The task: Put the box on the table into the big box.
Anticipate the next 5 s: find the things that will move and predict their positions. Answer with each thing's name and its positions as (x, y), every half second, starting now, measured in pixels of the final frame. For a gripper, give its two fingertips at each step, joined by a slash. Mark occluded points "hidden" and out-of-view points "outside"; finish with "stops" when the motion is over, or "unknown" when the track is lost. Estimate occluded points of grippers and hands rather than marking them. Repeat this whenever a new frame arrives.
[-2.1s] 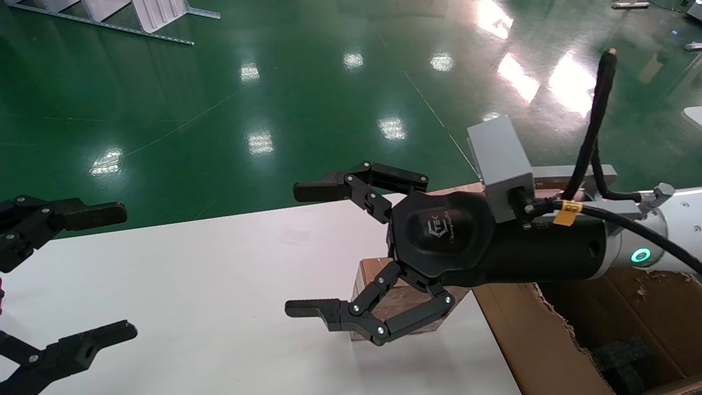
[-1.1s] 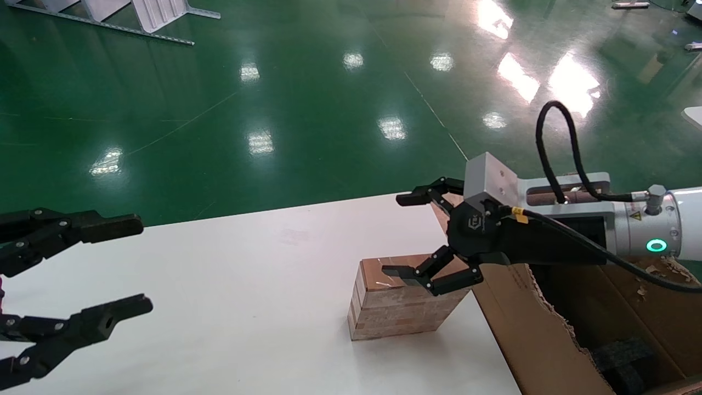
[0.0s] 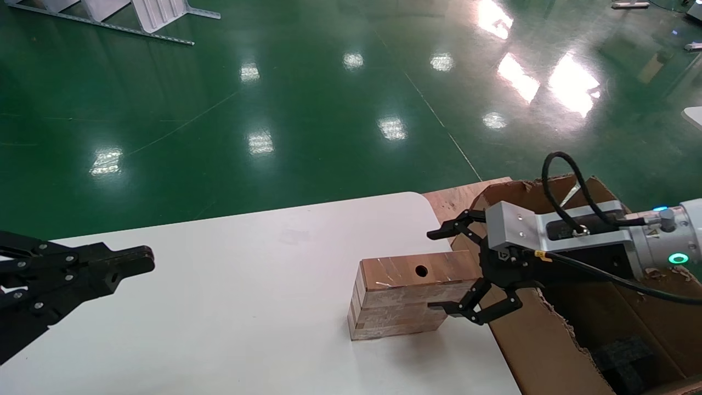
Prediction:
small taped cardboard box with a hole: (410, 295) (410, 295) (410, 295) (410, 295) (410, 295) (410, 295) (410, 295) (410, 295) (410, 294) (438, 221) (493, 136)
robot's left gripper: (83, 266)/(83, 260) (83, 266)/(83, 261) (83, 266)/(83, 261) (83, 266)/(83, 261) (83, 266)/(83, 261) (83, 266)/(83, 261) (83, 266)/(82, 261) (83, 270)/(82, 257) (79, 288)/(76, 242) (66, 313)/(62, 227) (57, 324)/(53, 221)
robot's right gripper: (429, 302)/(427, 247) (429, 303)/(425, 250) (429, 310)/(423, 257) (431, 316)/(424, 263) (430, 316)/(423, 264) (426, 310)/(419, 258) (425, 308)/(418, 256) (423, 307)/(418, 260) (419, 300)/(415, 269) (416, 248)/(416, 226) (560, 142)/(570, 121)

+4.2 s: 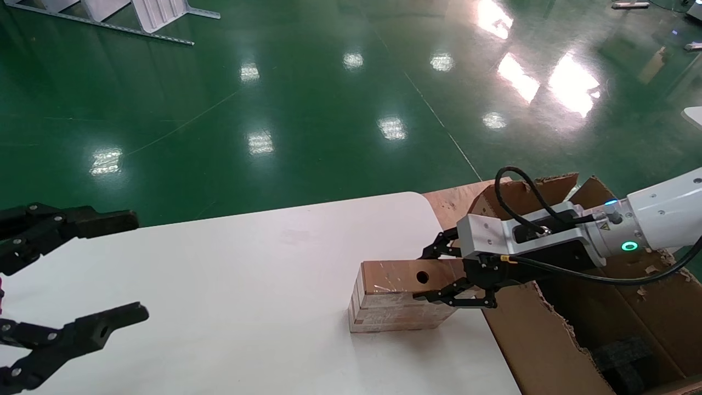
small taped cardboard box with a hole: (410, 294) (457, 173) (526, 160) (610, 221) (646, 257) (648, 269) (648, 276) (637, 285) (623, 286) (615, 287) (611, 288)
robot's left gripper: (74, 299)/(70, 235) (61, 319)/(57, 223) (57, 325)/(53, 221) stops
robot's right gripper: (415, 293)/(413, 268) (448, 193)/(451, 170) (627, 156)/(639, 138) (669, 205)/(683, 195) (672, 240)/(688, 233) (676, 253)/(693, 248) (676, 261)/(693, 256) (659, 271)/(676, 267) (637, 273)/(653, 269) (617, 275)/(632, 271) (617, 276)/(632, 273)

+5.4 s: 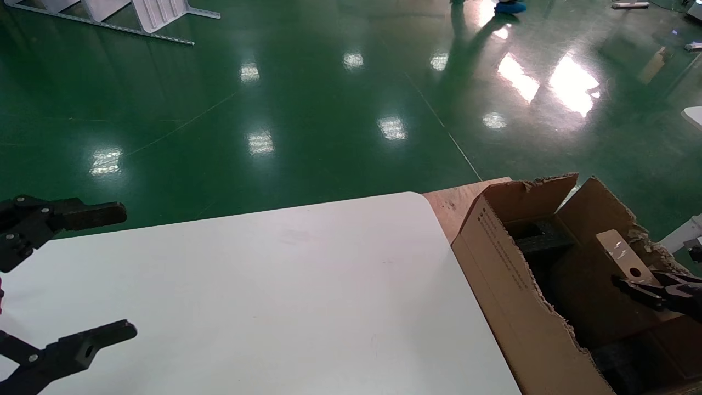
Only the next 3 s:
small taped cardboard box with a hole: (611, 289) (598, 293) (577, 312) stops
robot's right gripper: (616, 277)/(633, 273) (613, 279)/(640, 272) (587, 245)/(621, 232) (558, 182)/(594, 159) (540, 163)/(574, 138) (479, 146)/(506, 116) (415, 147)/(436, 110)

